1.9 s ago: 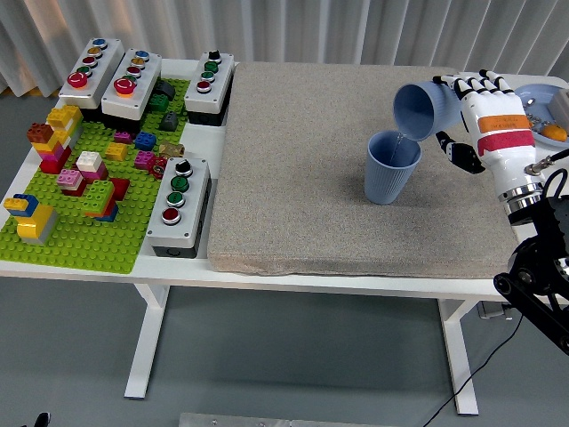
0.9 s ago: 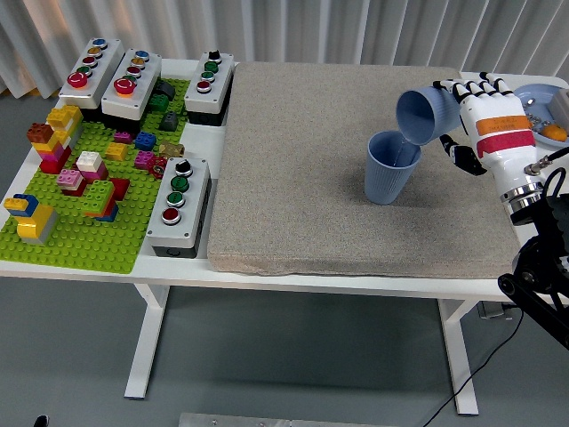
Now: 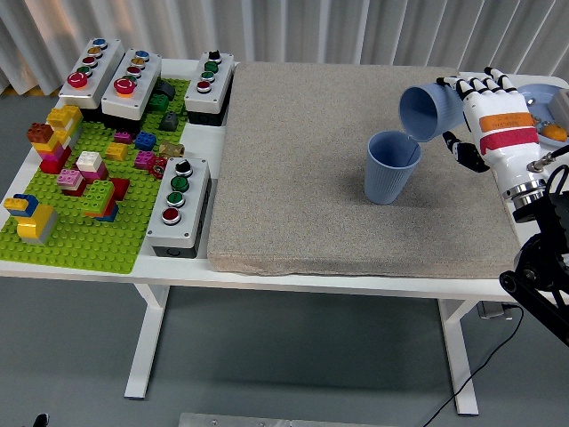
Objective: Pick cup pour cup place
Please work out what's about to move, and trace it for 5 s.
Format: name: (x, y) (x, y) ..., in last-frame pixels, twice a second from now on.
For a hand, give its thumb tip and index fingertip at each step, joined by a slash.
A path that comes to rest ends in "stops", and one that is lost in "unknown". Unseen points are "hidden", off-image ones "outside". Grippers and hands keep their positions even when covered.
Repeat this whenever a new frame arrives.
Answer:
smooth blue cup: (432, 110) (437, 104) (444, 104) (456, 104) (472, 107) (479, 123) (478, 145) (472, 158) (471, 160) stops
right robot hand: (445, 133)/(438, 81) (447, 130)/(445, 75) (448, 133)/(458, 79) (453, 134)/(477, 86) (463, 132)/(499, 99) (469, 142)/(506, 119) (467, 163)/(504, 140) (462, 176)/(498, 152) (461, 177)/(497, 154) (459, 179)/(495, 156) (457, 182)/(493, 158)

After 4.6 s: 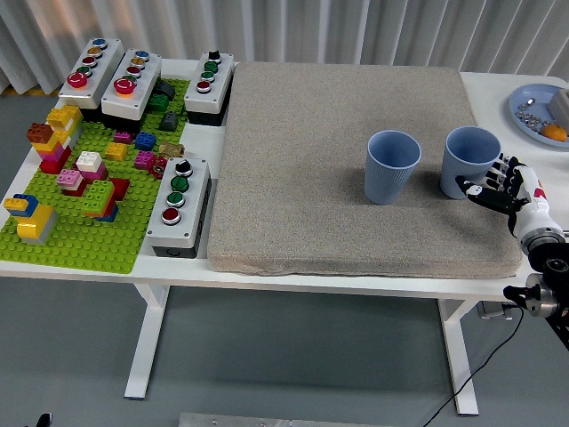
right robot hand: (459, 179)/(494, 156) (457, 182)/(493, 158) (455, 183)/(492, 158) (459, 183)/(496, 156) (463, 184)/(500, 153) (474, 187)/(509, 154) (487, 178)/(523, 143) (507, 134)/(550, 91) (538, 77)/(567, 40) outside outside

